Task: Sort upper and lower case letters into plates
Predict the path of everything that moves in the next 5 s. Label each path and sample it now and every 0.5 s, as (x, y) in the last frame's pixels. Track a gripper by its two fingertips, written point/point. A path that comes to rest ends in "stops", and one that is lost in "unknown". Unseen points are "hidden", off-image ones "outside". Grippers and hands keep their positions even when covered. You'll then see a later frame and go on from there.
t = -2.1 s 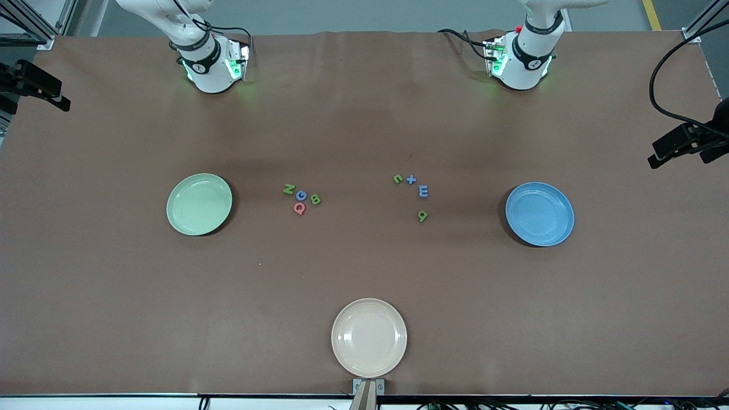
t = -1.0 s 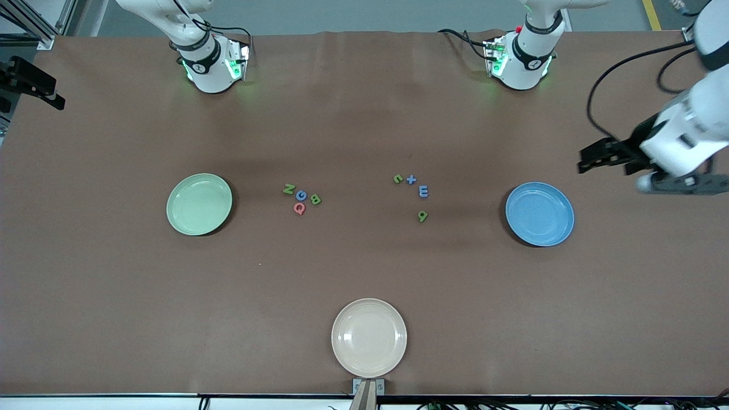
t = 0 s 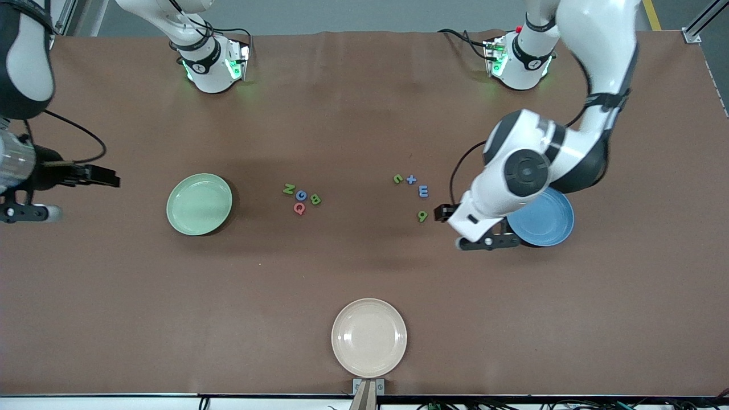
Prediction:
robot's left gripper: (446, 218)/(480, 216) (417, 219)/(449, 217) (409, 220)/(438, 220) (412, 215)/(437, 216) (414, 214)/(436, 214) (417, 215)/(433, 215) (419, 215)/(428, 215) (423, 213)/(432, 213) (471, 221)/(481, 221) (534, 217)/(544, 219) (535, 212)/(546, 214)
robot's right gripper: (76, 182)/(117, 183) (191, 200)/(224, 210) (260, 204)/(288, 214) (282, 204)/(307, 213) (287, 207)/(308, 214) (291, 207)/(308, 214) (284, 214)/(294, 218) (222, 214)/(233, 217) (192, 201)/(203, 203) (194, 196)/(205, 198) (191, 198)/(219, 202)

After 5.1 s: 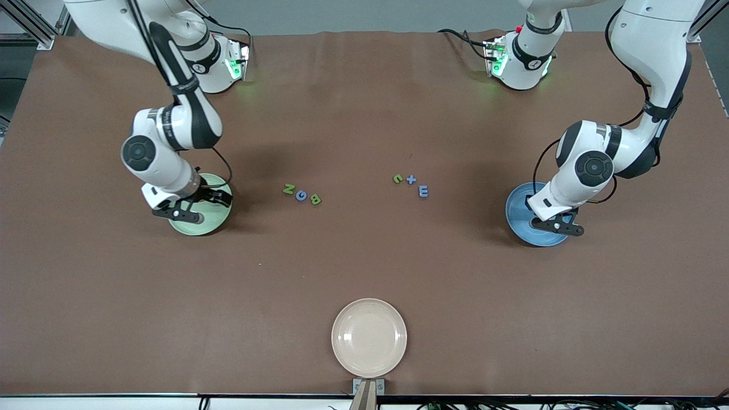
green letter N: (289, 189) hidden hidden hidden hidden (284, 191) (264, 196) (223, 202) (208, 202) (212, 203) hidden
robot's left gripper: (536, 210)/(546, 212) (537, 209)/(546, 211) (520, 211)/(549, 216) (474, 206)/(505, 204) (431, 202)/(460, 198) (412, 195)/(440, 191) (412, 193)/(434, 190) (413, 191)/(430, 189) (417, 191)/(426, 190) (423, 193)/(431, 192) (473, 210)/(482, 209)
robot's right gripper: (198, 200)/(226, 204) (238, 195)/(266, 200) (258, 192)/(284, 199) (267, 189)/(293, 197) (275, 186)/(299, 194) (283, 188)/(294, 191) (263, 194)/(273, 196) (213, 203)/(224, 204) (200, 199)/(214, 201) (212, 195)/(240, 201) (259, 194)/(285, 202)

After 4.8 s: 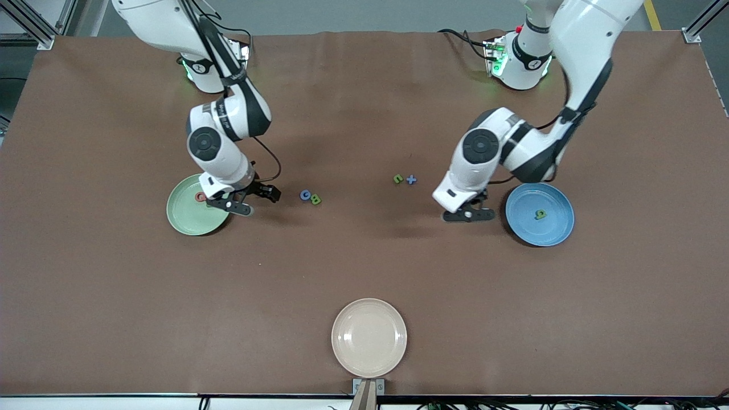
blue letter G: (305, 195) (305, 195) (305, 195) (305, 196) (303, 198) (267, 205) (203, 210) (190, 211) (197, 213) stops
robot's left gripper: (451, 205)/(460, 205) (509, 209)/(518, 209) (550, 209)/(559, 210) (550, 211)/(559, 212) (550, 212)/(560, 213) (540, 215)/(567, 218) (496, 209)/(529, 207) (444, 195)/(472, 184) (414, 188)/(439, 175) (406, 182)/(430, 168) (404, 181)/(426, 169)
robot's right gripper: (248, 193)/(274, 200) (280, 193)/(305, 203) (295, 186)/(320, 196) (303, 190)/(316, 196) (302, 193)/(312, 197) (263, 200)/(274, 204) (193, 205)/(205, 207) (183, 206)/(196, 208) (179, 204)/(208, 208) (249, 190)/(276, 198) (302, 177)/(327, 187)

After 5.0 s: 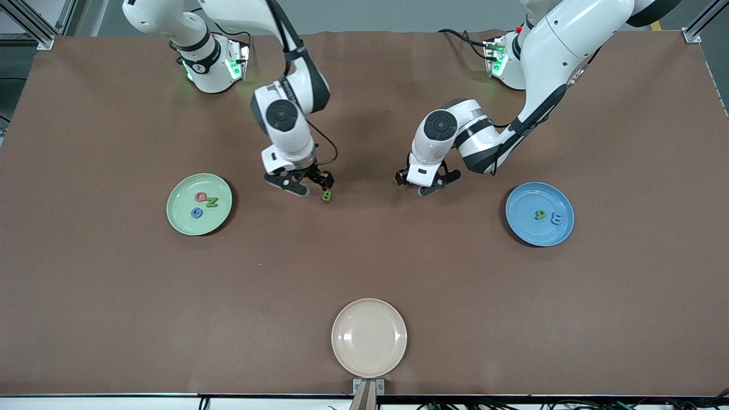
green letter B: (327, 196) hidden hidden hidden hidden hidden (176, 204) (181, 208) stops
robot's left gripper: (404, 181)/(426, 169) (405, 182)/(424, 171) (406, 182)/(422, 173) (408, 181)/(416, 175) (410, 183)/(417, 179) (453, 208)/(461, 204) (519, 212)/(528, 209) (544, 206)/(552, 204) (541, 205)/(550, 203) (540, 205)/(553, 203) (516, 208)/(547, 205)
robot's right gripper: (299, 178)/(325, 188) (315, 187)/(337, 196) (322, 193)/(338, 199) (324, 197)/(332, 200) (272, 208)/(280, 210) (196, 202)/(204, 203) (164, 198)/(173, 199) (161, 199)/(183, 200) (156, 207)/(187, 208) (99, 204)/(136, 203) (66, 202)/(110, 201)

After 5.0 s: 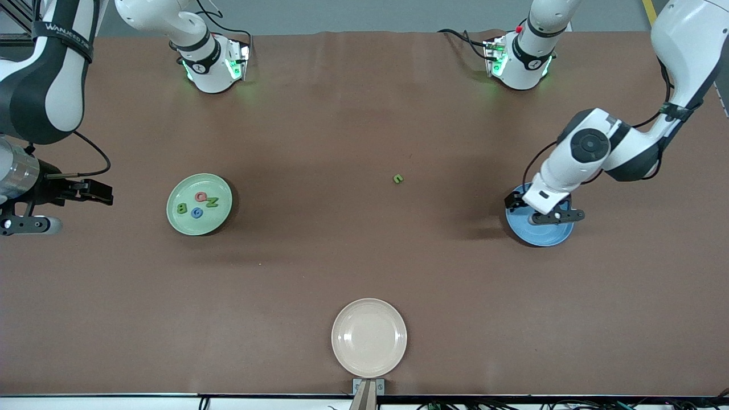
robot's left gripper: (513, 208)/(543, 205) (442, 197)/(471, 189) (400, 185)/(424, 172) (392, 183)/(414, 169) (389, 181)/(407, 170) (391, 182)/(403, 175) (393, 181)/(399, 177) (412, 195)/(419, 190) (479, 212)/(487, 209) (521, 213)/(530, 211) (525, 207)/(533, 206)
robot's right gripper: (65, 202)/(109, 201) (71, 194)/(115, 193) (77, 196)/(118, 197) (56, 188)/(98, 186) (56, 179)/(99, 178) (46, 160)/(90, 159) (39, 147)/(85, 146) (36, 140)/(83, 139) (35, 126)/(82, 126) (34, 120)/(82, 119) (32, 119)/(81, 117)

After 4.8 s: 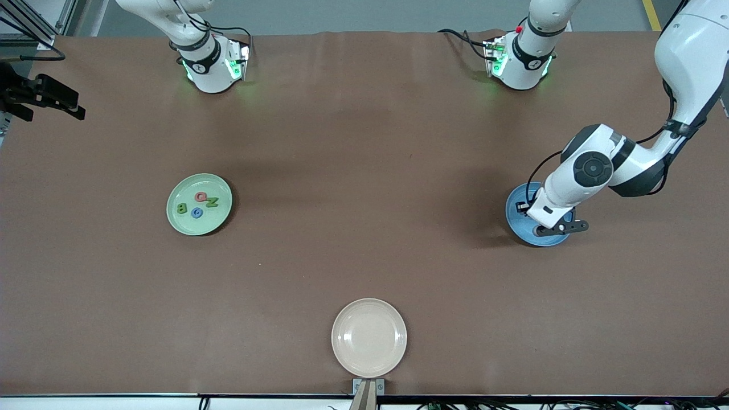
robot's left gripper: (527, 212)/(535, 210) (524, 205)/(532, 204) (522, 207)/(538, 205) (522, 215)/(552, 210) (528, 218)/(558, 212) (522, 208)/(553, 206) (510, 208)/(541, 204) (534, 216)/(567, 211) (607, 185)/(643, 184) (619, 166)/(660, 167) (619, 163)/(661, 165)

